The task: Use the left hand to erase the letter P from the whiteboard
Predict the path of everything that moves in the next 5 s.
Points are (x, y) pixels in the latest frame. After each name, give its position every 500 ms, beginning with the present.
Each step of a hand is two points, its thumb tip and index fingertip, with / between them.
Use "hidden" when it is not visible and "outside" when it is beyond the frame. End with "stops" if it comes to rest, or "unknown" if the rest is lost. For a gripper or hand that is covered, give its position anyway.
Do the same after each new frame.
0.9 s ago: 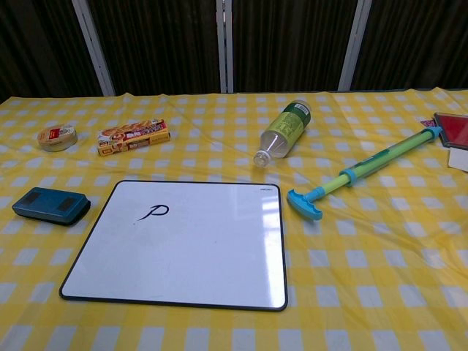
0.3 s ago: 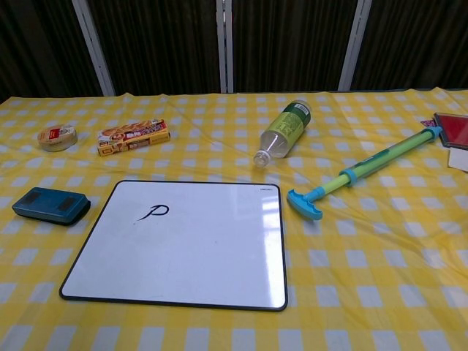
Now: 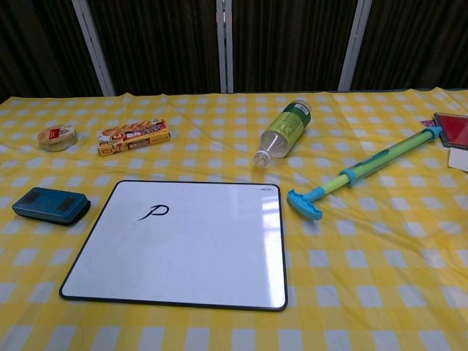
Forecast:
blue whiteboard eraser: (51, 206) (51, 206) (51, 206) (58, 196) (105, 179) (165, 201) (185, 214) (144, 205) (149, 209) (189, 231) (163, 215)
left five-fingered robot hand: outside (8, 219)/(54, 170) (45, 222)/(80, 189) (62, 209)/(89, 182) (109, 191)/(131, 161) (169, 215)/(192, 184) (189, 229)/(213, 198) (150, 220)/(173, 190) (153, 225)/(177, 195) (192, 249)/(218, 217) (169, 232)/(193, 203)

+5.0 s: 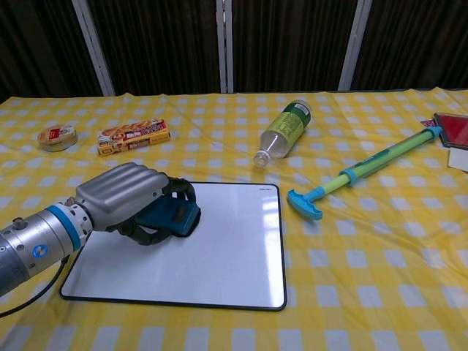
blue whiteboard eraser: (163, 215) (147, 198) (208, 220) (184, 213) (153, 202) (186, 199) (200, 195) (193, 195) (173, 196) (178, 196) (206, 198)
left five-fingered robot hand: (169, 232)/(193, 203) (156, 214)/(175, 185) (216, 237)/(237, 205) (191, 230)/(213, 200) (162, 217)/(182, 187) (195, 216)/(215, 184) (209, 213)/(229, 180) (202, 212)/(222, 181) (183, 212)/(202, 183) (187, 213)/(207, 182) (214, 216)/(234, 183)

